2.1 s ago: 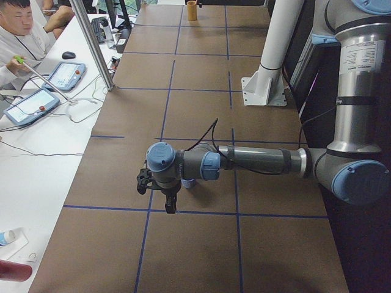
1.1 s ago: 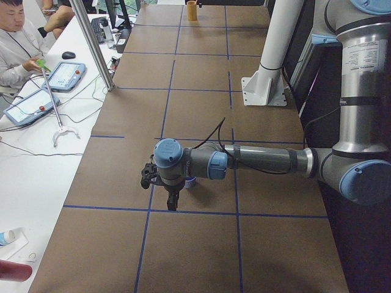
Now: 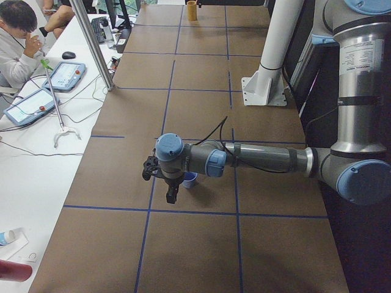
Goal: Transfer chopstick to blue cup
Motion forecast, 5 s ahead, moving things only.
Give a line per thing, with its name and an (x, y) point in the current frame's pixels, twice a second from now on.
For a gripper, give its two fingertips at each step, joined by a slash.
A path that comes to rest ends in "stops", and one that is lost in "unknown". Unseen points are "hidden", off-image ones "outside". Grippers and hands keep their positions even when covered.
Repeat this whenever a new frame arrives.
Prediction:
blue cup: (189, 178) (189, 178) (189, 178) (189, 178) (189, 178) (189, 178) (189, 178) (188, 175) (189, 157) (192, 126) (196, 96)
robot's left gripper: (174, 200)/(179, 180) (179, 191)/(183, 173) (184, 189)/(188, 172) (187, 190)/(190, 176) (189, 188)/(191, 180) (190, 188)/(192, 182) (190, 188)/(191, 185) (188, 182)/(188, 181) (181, 140)/(181, 140) (196, 96)/(196, 95) (200, 84)/(200, 83)

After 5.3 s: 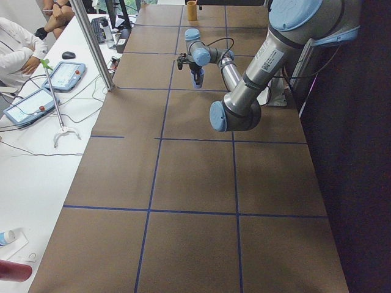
robot's left gripper: (199, 85)/(199, 84) (200, 87)/(200, 87) (200, 88)/(200, 88) (201, 89)/(201, 88) (200, 88)/(200, 80) (202, 81)/(202, 70) (200, 90)/(201, 77) (199, 96)/(200, 84) stops
robot's right gripper: (202, 11)/(202, 7) (202, 11)/(202, 8) (202, 11)/(202, 8) (202, 12)/(202, 8) (202, 12)/(202, 8) (202, 12)/(202, 9) (204, 9)/(204, 4) (199, 0)/outside (200, 1)/outside (203, 2)/outside (202, 4)/outside

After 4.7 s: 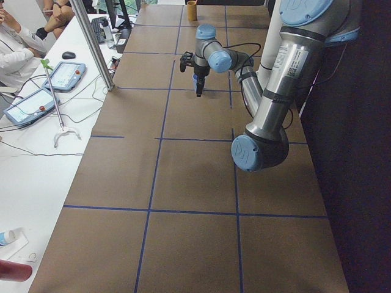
pink chopstick: hidden hidden hidden hidden hidden hidden hidden (193, 12) (197, 28) hidden hidden
robot's right gripper: (203, 3)/outside (202, 4)/(201, 1) outside outside outside outside outside (201, 9)/(201, 10) (204, 31)/(205, 31) (208, 43)/(208, 43) (204, 52)/(205, 52)

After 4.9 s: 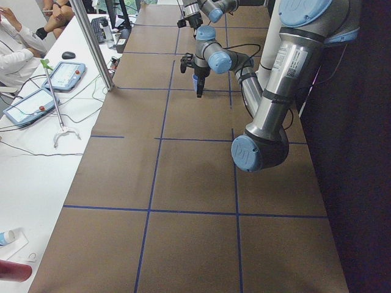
robot's left gripper: (200, 98)/(202, 86) (200, 97)/(202, 85) (199, 100)/(201, 88) (192, 113)/(197, 102) (179, 132)/(187, 120) (162, 164)/(173, 148) (156, 190)/(167, 171) (174, 204)/(182, 184) (180, 204)/(187, 183) (182, 203)/(186, 181) (180, 210)/(186, 188)
robot's right gripper: (205, 50)/(206, 50) (205, 55)/(206, 55) (202, 46)/(206, 45) (194, 25)/(199, 24) (194, 13)/(196, 11) (197, 6)/(197, 2) (200, 5)/(198, 0) stops

